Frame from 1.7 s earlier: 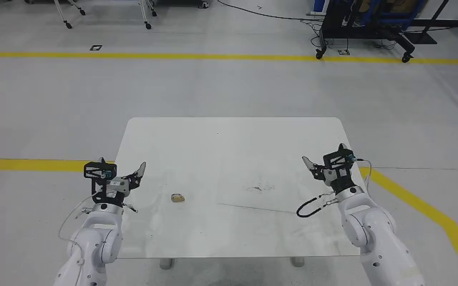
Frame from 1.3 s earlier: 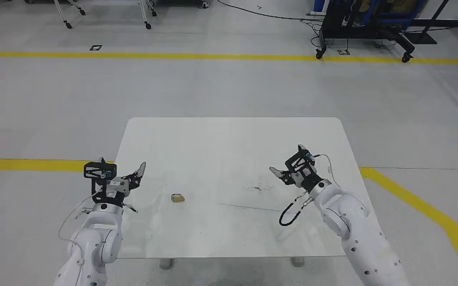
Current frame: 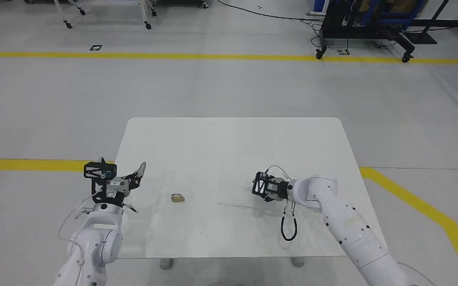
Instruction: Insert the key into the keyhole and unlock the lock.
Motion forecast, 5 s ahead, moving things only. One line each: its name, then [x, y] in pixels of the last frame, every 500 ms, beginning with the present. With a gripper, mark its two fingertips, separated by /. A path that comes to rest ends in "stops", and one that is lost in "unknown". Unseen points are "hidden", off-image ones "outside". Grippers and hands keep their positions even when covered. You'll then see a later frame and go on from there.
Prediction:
small silver key: hidden hidden [253, 182] [254, 172] [252, 165] [248, 162] [240, 160] [231, 158] [222, 159] [218, 160] [215, 160]
robot's left gripper: [104, 159]/[150, 165] [104, 159]/[150, 165] [104, 159]/[150, 165] [104, 159]/[150, 165] [101, 159]/[148, 165] [172, 154]/[194, 161] [178, 154]/[198, 160] [207, 164]/[196, 158] [214, 162]/[213, 162] stops
robot's right gripper: [252, 193]/[255, 183] [253, 185]/[253, 185] [251, 182]/[251, 182] [250, 168]/[250, 168] [255, 162]/[255, 162] [253, 158]/[253, 158] [255, 151]/[255, 151] [241, 146]/[241, 146] [224, 150]/[224, 150] [220, 152]/[220, 152] [217, 153]/[217, 153]

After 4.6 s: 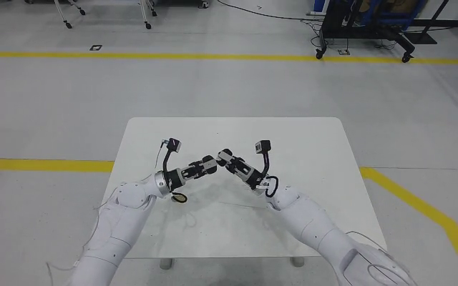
small silver key: [217, 160] [215, 160] [211, 162] [208, 165] [214, 177] [219, 187] [220, 189] [224, 188] [240, 179] [250, 175] [250, 175]
robot's left gripper: [216, 162]/[217, 161] [215, 159]/[215, 159] [212, 157]/[212, 157] [205, 162]/[205, 162] [215, 181]/[215, 181] [219, 188]/[219, 188] [219, 188]/[219, 188] [219, 189]/[219, 189] [208, 180]/[211, 183] [207, 180]/[210, 183] [157, 158]/[179, 177]
robot's right gripper: [219, 152]/[219, 152] [218, 152]/[218, 152] [221, 150]/[218, 154] [226, 148]/[224, 153] [226, 183]/[232, 176] [220, 187]/[224, 185] [220, 190]/[221, 189] [220, 191]/[220, 191] [251, 178]/[251, 177] stops

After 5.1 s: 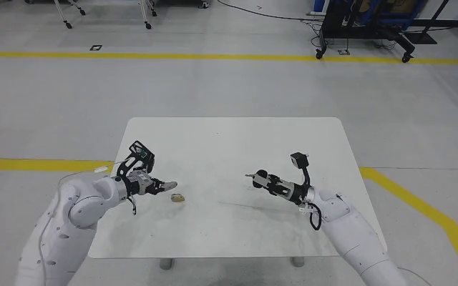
small silver key: [250, 175] [250, 175] [250, 175] [250, 175] [250, 175] [250, 175] [250, 175] [246, 167] [239, 150] [233, 148] [227, 154]
brass padlock: [177, 197] [177, 197] [177, 197] [177, 198] [176, 198] [179, 193] [191, 179] [207, 171] [219, 169] [220, 169] [216, 169]
robot's left gripper: [154, 163]/[178, 188] [161, 182]/[181, 215] [172, 191]/[181, 206] [180, 197]/[181, 199] [178, 199]/[179, 199] [177, 197]/[177, 198] [198, 172]/[198, 172] [203, 167]/[203, 167] [219, 168]/[220, 168] [218, 165]/[218, 165] [217, 163]/[217, 163]
robot's right gripper: [253, 177]/[253, 177] [253, 177]/[253, 177] [253, 177]/[253, 177] [253, 177]/[253, 177] [253, 177]/[253, 177] [253, 177]/[253, 177] [253, 177]/[253, 177] [250, 174]/[250, 174] [243, 148]/[243, 148] [234, 149]/[234, 149] [225, 163]/[225, 163]

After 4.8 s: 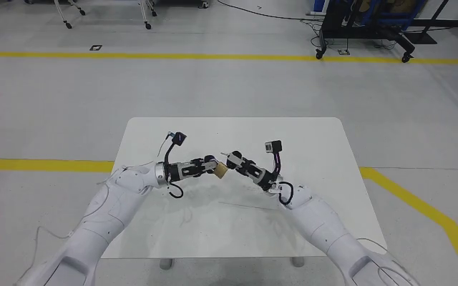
small silver key: [226, 154] [228, 154] [229, 154] [229, 154] [229, 154] [248, 152] [263, 150] [249, 165] [254, 164] [259, 161] [260, 168]
brass padlock: [219, 169] [211, 169] [208, 169] [217, 163] [221, 156] [221, 154] [221, 154] [237, 161] [243, 157] [249, 163] [250, 164]
robot's left gripper: [218, 164]/[218, 164] [215, 162]/[215, 162] [215, 162]/[215, 162] [221, 155]/[221, 155] [226, 150]/[226, 150] [226, 150]/[226, 150] [227, 150]/[227, 150] [242, 159]/[242, 158] [247, 156]/[247, 156] [252, 159]/[252, 159] [256, 163]/[256, 162]
robot's right gripper: [228, 155]/[228, 155] [232, 156]/[232, 156] [232, 156]/[232, 156] [232, 156]/[232, 156] [232, 156]/[232, 156] [240, 151]/[240, 150] [265, 153]/[265, 152] [249, 167]/[249, 167] [254, 166]/[254, 166] [261, 158]/[261, 158] [262, 171]/[262, 171]

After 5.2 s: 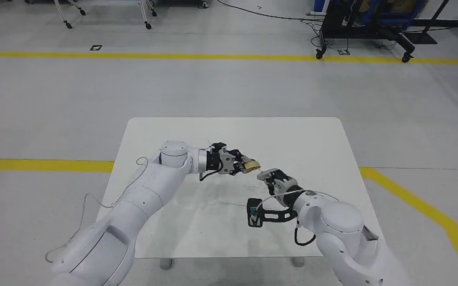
small silver key: [260, 172] [257, 172] [255, 173] [256, 173] [256, 172] [256, 170] [255, 169] [253, 168] [252, 166] [252, 164] [252, 161]
robot's left gripper: [255, 162]/[255, 162] [256, 165]/[256, 164] [255, 164]/[255, 164] [256, 165]/[256, 165] [256, 161]/[256, 161] [254, 161]/[255, 161] [255, 162]/[255, 162] [255, 162]/[255, 162] [254, 161]/[254, 161] [253, 159]/[253, 159] [252, 153]/[252, 153]
robot's right gripper: [262, 174]/[262, 173] [259, 174]/[259, 174] [258, 173]/[258, 173] [260, 174]/[260, 173] [262, 172]/[262, 172] [261, 169]/[261, 169] [261, 168]/[261, 168] [259, 169]/[259, 169] [260, 181]/[254, 156] [262, 188]/[263, 147] [250, 201]/[256, 155]

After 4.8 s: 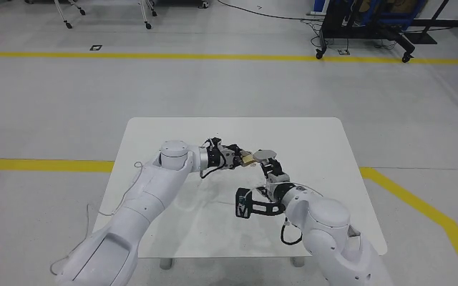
small silver key: [252, 162] [251, 159] [252, 162] [252, 163] [250, 158] [249, 153] [250, 154] [250, 154] [250, 155] [256, 161] [257, 177]
brass padlock: [248, 158] [246, 154] [248, 155] [247, 156] [245, 152] [243, 148] [244, 149] [244, 149] [244, 149] [249, 155] [251, 170]
robot's left gripper: [252, 155]/[252, 155] [250, 150]/[250, 149] [251, 150]/[251, 150] [251, 152]/[251, 151] [246, 145]/[246, 145] [245, 143]/[245, 143] [246, 144]/[246, 144] [246, 144]/[246, 144] [246, 143]/[246, 143] [245, 144]/[245, 144] [252, 168]/[252, 168]
robot's right gripper: [259, 191]/[261, 149] [250, 199]/[255, 162] [250, 176]/[250, 176] [252, 171]/[252, 171] [255, 165]/[257, 160] [257, 162]/[260, 153] [251, 162]/[255, 151] [250, 157]/[250, 157] [250, 160]/[250, 159] [257, 171]/[278, 141] [286, 167]/[320, 133]

